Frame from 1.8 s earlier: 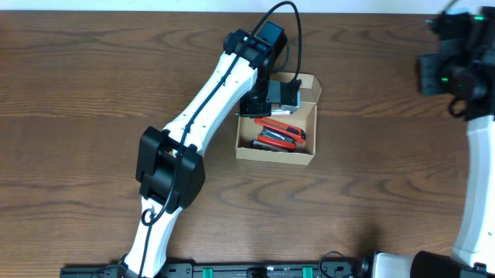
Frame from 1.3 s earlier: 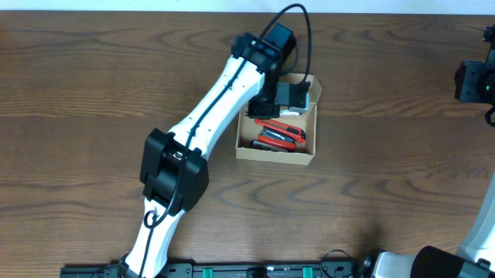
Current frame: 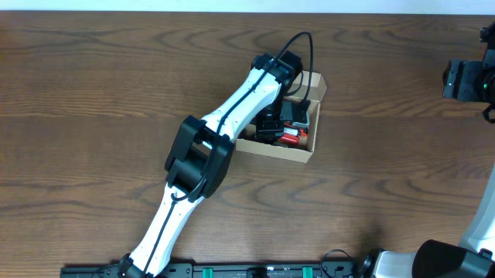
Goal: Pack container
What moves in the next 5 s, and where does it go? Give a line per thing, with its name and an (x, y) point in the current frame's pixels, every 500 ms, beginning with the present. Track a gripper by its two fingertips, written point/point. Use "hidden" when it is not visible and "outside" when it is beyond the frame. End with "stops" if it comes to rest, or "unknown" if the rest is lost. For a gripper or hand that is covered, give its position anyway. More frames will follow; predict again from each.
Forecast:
robot's left gripper: (270, 124)/(270, 141) (265, 106)/(267, 137) (227, 75)/(241, 110) (118, 79)/(159, 89) (126, 123)/(166, 127) (159, 140)/(195, 146) (169, 143)/(204, 149) (170, 148)/(205, 154) (179, 149)/(213, 156) (178, 156)/(212, 163) (185, 156)/(208, 161)
robot's right gripper: (446, 74)/(491, 77) (446, 74)/(491, 77) (445, 74)/(492, 77) (444, 74)/(490, 76) (443, 74)/(488, 77) (439, 75)/(482, 77) stops

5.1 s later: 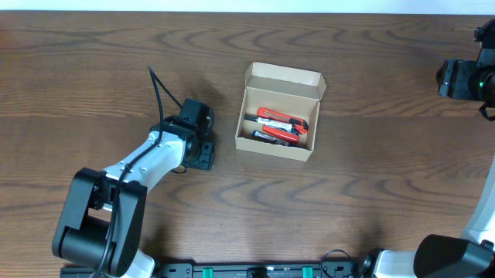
robot's left gripper: (186, 157)/(207, 161) (196, 158)/(198, 159) (198, 140)/(199, 141) (247, 87)/(247, 89) (264, 111)/(264, 113) (263, 134)/(263, 136) (263, 141)/(263, 142) (260, 125)/(261, 144) (260, 72)/(267, 93) (156, 42)/(157, 42) (147, 42)/(147, 41)
robot's right gripper: (439, 74)/(478, 77) (440, 74)/(478, 77) (439, 74)/(478, 77) (440, 74)/(478, 77) (439, 75)/(476, 77) (438, 74)/(475, 77) (437, 74)/(474, 77) (437, 75)/(474, 77) (451, 65)/(451, 65) (406, 42)/(406, 42) (370, 56)/(370, 56)

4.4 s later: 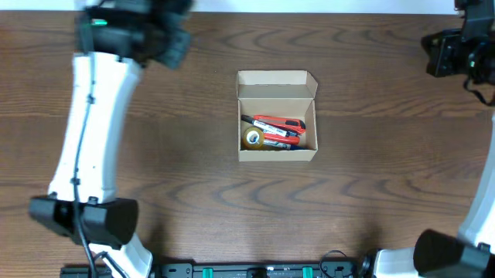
robot's left gripper: (171, 42)/(172, 43) (139, 39)/(139, 39) (173, 80)/(173, 79) (200, 85)/(200, 85) (209, 89)/(209, 89) (211, 92)/(211, 92) (211, 92)/(211, 92) (212, 95)/(212, 95) (219, 91)/(219, 90) (222, 92)/(222, 91) (229, 106)/(229, 106)
robot's right gripper: (420, 40)/(420, 40) (372, 52)/(372, 52) (365, 75)/(365, 75) (353, 100)/(353, 100) (339, 98)/(339, 98) (324, 89)/(324, 89) (321, 95)/(321, 95) (321, 94)/(321, 94) (318, 100)/(318, 100) stops

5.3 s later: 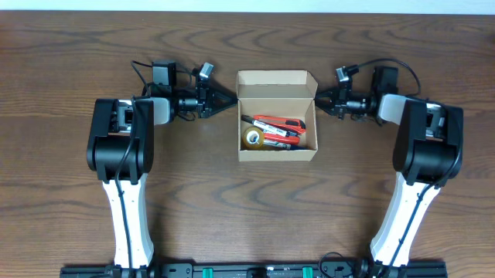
cardboard box with hinged lid: (277, 116) (277, 112) (276, 104) (277, 103) (278, 108) (279, 115) (280, 123) (278, 128) stops
robot's left gripper: (236, 102)/(236, 101) (236, 97)/(236, 96) (236, 94)/(236, 94) (236, 82)/(236, 82) (236, 76)/(236, 75) (247, 79)/(247, 79) (245, 76)/(245, 76) (244, 95)/(244, 95) (235, 82)/(235, 83) (149, 0)/(155, 26) outside/(120, 4)
robot's right gripper: (310, 99)/(310, 99) (304, 95)/(304, 95) (305, 89)/(305, 89) (306, 73)/(306, 73) (309, 65)/(309, 65) (305, 60)/(305, 60) (310, 51)/(310, 51) (314, 46)/(314, 46) (327, 53)/(327, 48) (359, 16)/(360, 10) outside

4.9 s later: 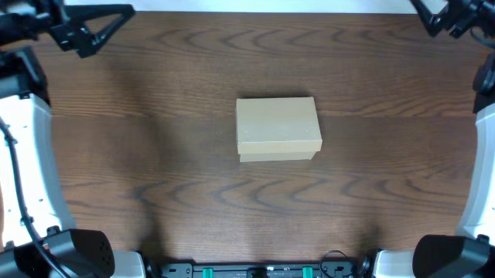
robot's left gripper: outside/(128, 6) outside outside/(112, 5) (54, 61)/(104, 58) (57, 67)/(106, 63) (58, 65)/(107, 61) (57, 63)/(106, 59) (57, 63)/(106, 59) (60, 66)/(109, 64) (97, 104)/(141, 109) (112, 133)/(154, 140)
robot's right gripper: outside outside outside (308, 71)/(345, 43) (287, 98)/(319, 73) (288, 127)/(316, 106) (288, 134)/(316, 114) (289, 142)/(317, 122) (312, 89)/(349, 72) (370, 104)/(412, 99) (375, 139)/(419, 138)

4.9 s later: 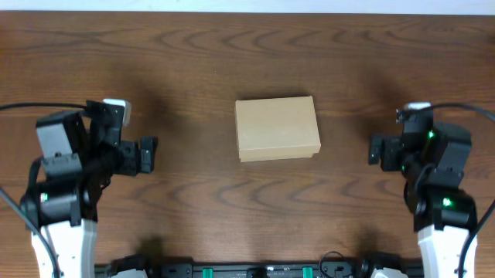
robot's left gripper: (113, 133)/(155, 139) (111, 136)/(153, 146) (119, 143)/(159, 159) (119, 147)/(159, 163) (123, 155)/(162, 171) (127, 168)/(165, 183) stops
robot's right gripper: (372, 134)/(416, 132) (382, 135)/(427, 137) (364, 140)/(407, 131) (352, 145)/(393, 133) (349, 146)/(390, 133) (340, 169)/(377, 156) (348, 142)/(394, 128) (356, 147)/(405, 138) (346, 158)/(389, 148) (349, 159)/(392, 152) (349, 159)/(392, 152)

